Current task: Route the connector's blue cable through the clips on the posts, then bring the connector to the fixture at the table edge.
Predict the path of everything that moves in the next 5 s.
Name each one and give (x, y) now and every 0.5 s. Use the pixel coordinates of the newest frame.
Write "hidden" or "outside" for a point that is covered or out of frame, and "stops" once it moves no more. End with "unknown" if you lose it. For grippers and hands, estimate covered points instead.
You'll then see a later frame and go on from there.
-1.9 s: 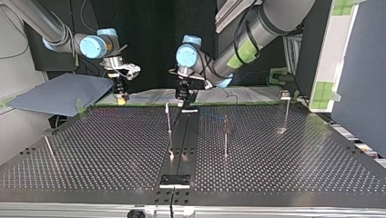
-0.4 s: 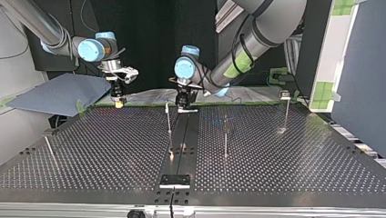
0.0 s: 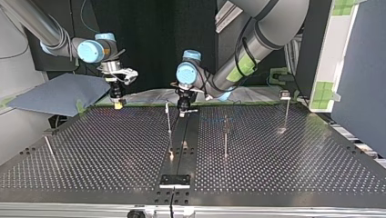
robot's left gripper: (182, 115) (181, 117) (181, 116) (181, 114) (177, 112) (177, 106) (172, 100) (172, 99) (171, 98) (171, 98) (179, 100)

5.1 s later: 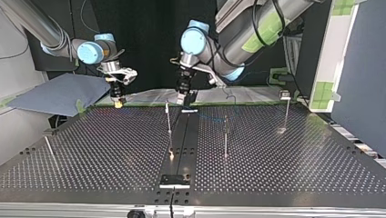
blue cable: (203, 115) (203, 115) (203, 115) (203, 115) (203, 115) (203, 115) (203, 115) (200, 115) (192, 112) (181, 107) (171, 105)
small white connector: (121, 105) (120, 105) (120, 105) (121, 105) (121, 105) (121, 105) (121, 105) (112, 108) (97, 115) (71, 121) (51, 119)
robot's left gripper: (180, 100) (183, 97) (189, 92) (200, 81) (206, 69) (213, 55) (219, 47) stops
robot's right gripper: (120, 103) (120, 103) (120, 103) (120, 103) (120, 103) (121, 102) (120, 103) (112, 106) (98, 113) (69, 124) (51, 117)

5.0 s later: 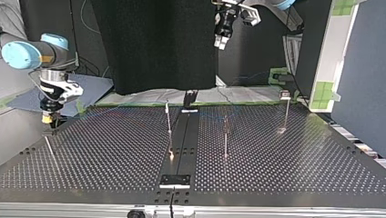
small white connector: (51, 119) (47, 119) (46, 120) (47, 123) (48, 126) (49, 128) (50, 129) stops
robot's right gripper: (51, 117) (43, 115) (49, 121) (46, 124) (47, 124) (47, 126) (49, 128) (50, 128) stops

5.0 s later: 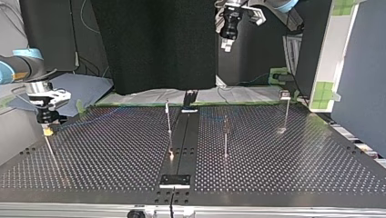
blue cable: (168, 104) (168, 104) (168, 104) (168, 104) (168, 104) (168, 104) (168, 104) (194, 112) (203, 117) (201, 122) (201, 122)
small white connector: (51, 131) (51, 131) (51, 131) (51, 131) (51, 131) (50, 131) (48, 130) (124, 82) (154, 59) stops
robot's right gripper: (52, 130) (51, 130) (51, 130) (51, 130) (51, 130) (49, 130) (45, 129) (38, 127) (39, 126) (49, 120) (65, 120)

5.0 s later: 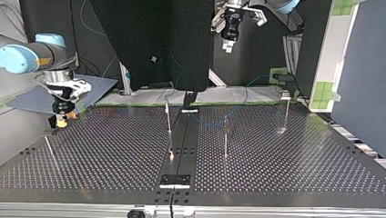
robot's left gripper: (227, 49) (221, 57) (227, 58) stops
robot's right gripper: (65, 120) (88, 110) (109, 97) (114, 96) stops

